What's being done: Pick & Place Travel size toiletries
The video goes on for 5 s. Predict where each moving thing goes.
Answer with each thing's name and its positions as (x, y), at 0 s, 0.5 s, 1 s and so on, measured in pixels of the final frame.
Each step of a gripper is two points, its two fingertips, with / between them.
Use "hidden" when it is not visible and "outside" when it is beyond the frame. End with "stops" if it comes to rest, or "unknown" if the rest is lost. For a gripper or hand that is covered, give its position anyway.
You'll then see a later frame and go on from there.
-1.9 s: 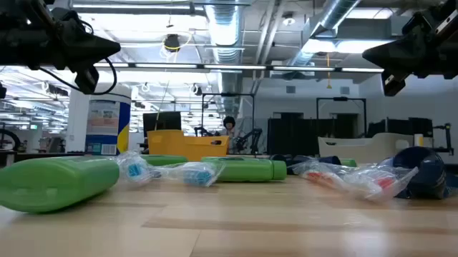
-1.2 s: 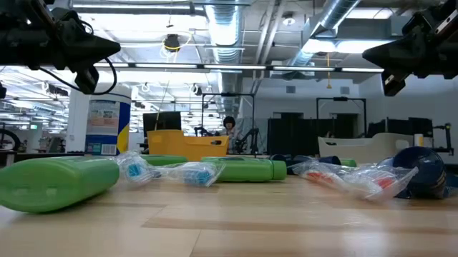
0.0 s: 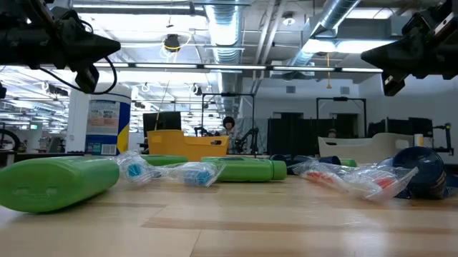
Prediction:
green shampoo bottle: (160, 162) (160, 162) (160, 162) (160, 162) (160, 162) (161, 160) (164, 147) (171, 109) (176, 97) (172, 124) hidden
robot's left gripper: (120, 48)/(120, 47) (114, 0)/(114, 0) outside (182, 67)/(184, 54) (177, 137)/(184, 134) (167, 167)/(174, 169) (168, 169)/(173, 169) (188, 107)/(196, 101) (178, 87)/(186, 84) (181, 131)/(189, 129) (185, 130)/(193, 129)

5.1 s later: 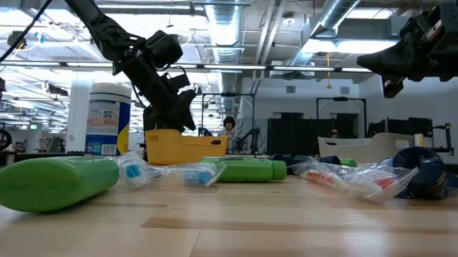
green shampoo bottle: (56, 183) (56, 183) (56, 183) (56, 183) (56, 183) (54, 183) (44, 183) (40, 178) (92, 147) (143, 117) (185, 92)
robot's left gripper: (184, 130)/(194, 129) (208, 61)/(216, 49) (160, 23)/(119, 2) (165, 40)/(90, 12) (124, 104)/(0, 93) (115, 148)/outside (95, 183)/outside (83, 185)/(14, 194) (191, 78)/(163, 79) (211, 76)/(215, 77) (191, 99)/(198, 100)

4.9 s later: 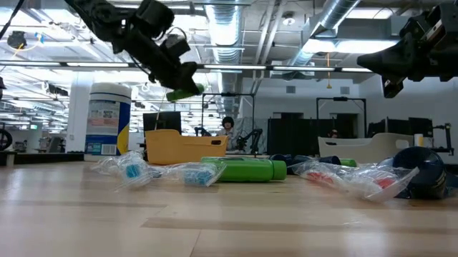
green shampoo bottle: (227, 165) (227, 165) (227, 165) (227, 165) (227, 165) (227, 165) (227, 165) (227, 165) (226, 165) (227, 126) (206, 95)
robot's left gripper: (192, 93)/(199, 93) (190, 129)/(197, 132) (188, 134)/(196, 137) (197, 111)/(210, 112) (229, 68)/(241, 58) (254, 97)/(278, 88) (235, 129)/(263, 121) (225, 171)/(254, 170) (219, 174)/(239, 175) (228, 137)/(241, 135) (203, 87)/(212, 88)

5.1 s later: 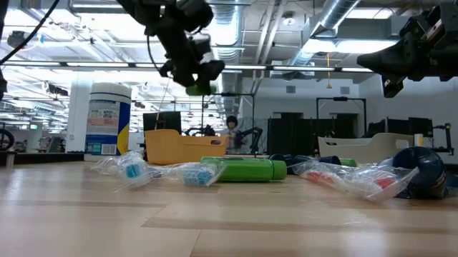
green shampoo bottle: (201, 90) (199, 121) (199, 139) hidden hidden hidden hidden hidden hidden hidden hidden
green shampoo bottle: (244, 170) (244, 170) (244, 170) (244, 170) (244, 170) (243, 170) (242, 170) (237, 155) (224, 111) (208, 99) (201, 124)
robot's left gripper: (199, 93)/(208, 94) (193, 131)/(202, 132) (196, 140)/(207, 142) (217, 93)/(229, 87) (246, 73)/(252, 57) (258, 130)/(267, 118) (246, 175)/(258, 173) (241, 173)/(247, 173) (238, 102)/(245, 101) (205, 97)/(213, 97) (202, 131)/(210, 133)

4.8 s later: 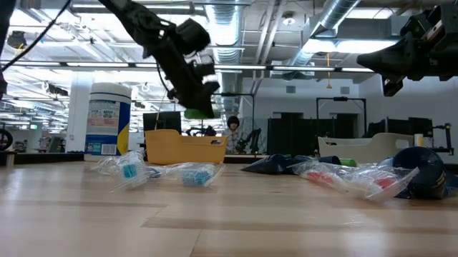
green shampoo bottle: (202, 114) (200, 138) hidden hidden hidden hidden hidden hidden hidden hidden hidden
green shampoo bottle: (331, 166) (331, 166) (331, 166) (331, 166) (331, 166) (331, 166) (330, 166) (325, 162) (296, 118) (257, 62) (237, 51)
robot's left gripper: (204, 116)/(211, 117) (201, 140)/(208, 143) (204, 136)/(217, 138) (213, 72)/(225, 66) (194, 28)/(204, 16) (174, 11)/outside (162, 5)/outside (159, 8)/outside (164, 19)/(171, 3) (195, 41)/(197, 18) (210, 55)/(212, 32)
robot's right gripper: (357, 62)/(357, 62) (357, 62)/(357, 62) (357, 62)/(357, 62) (353, 59)/(353, 59) (332, 69)/(332, 69) (335, 134)/(340, 136) (336, 172)/(343, 170) (336, 168)/(341, 168) (306, 122)/(312, 127) (253, 59)/(258, 67) (219, 45)/(224, 54)

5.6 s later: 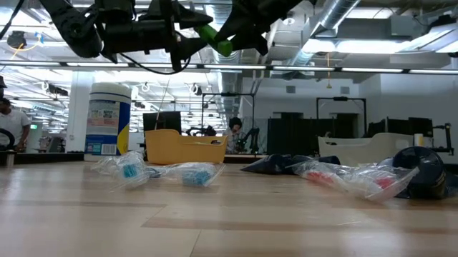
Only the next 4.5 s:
green shampoo bottle: (213, 39) (213, 39) (210, 48) (191, 87) (176, 116) (174, 120) (164, 129) (157, 135) stops
robot's left gripper: (213, 40)/(213, 21) (213, 36)/(213, 23) (211, 42)/(211, 31) (188, 97)/(194, 92) (177, 108)/(184, 106) (177, 110)/(184, 107) (172, 118)/(180, 117) (177, 113)/(187, 110) (145, 105)/(153, 106) (145, 121)/(145, 121)
robot's right gripper: (216, 40)/(221, 50) (216, 40)/(221, 50) (225, 29)/(231, 43) (240, 10)/(244, 25) (241, 12)/(245, 25) (241, 12)/(245, 25) (240, 11)/(245, 26) (245, 18)/(250, 32) (255, 31)/(261, 44) (255, 31)/(261, 43)

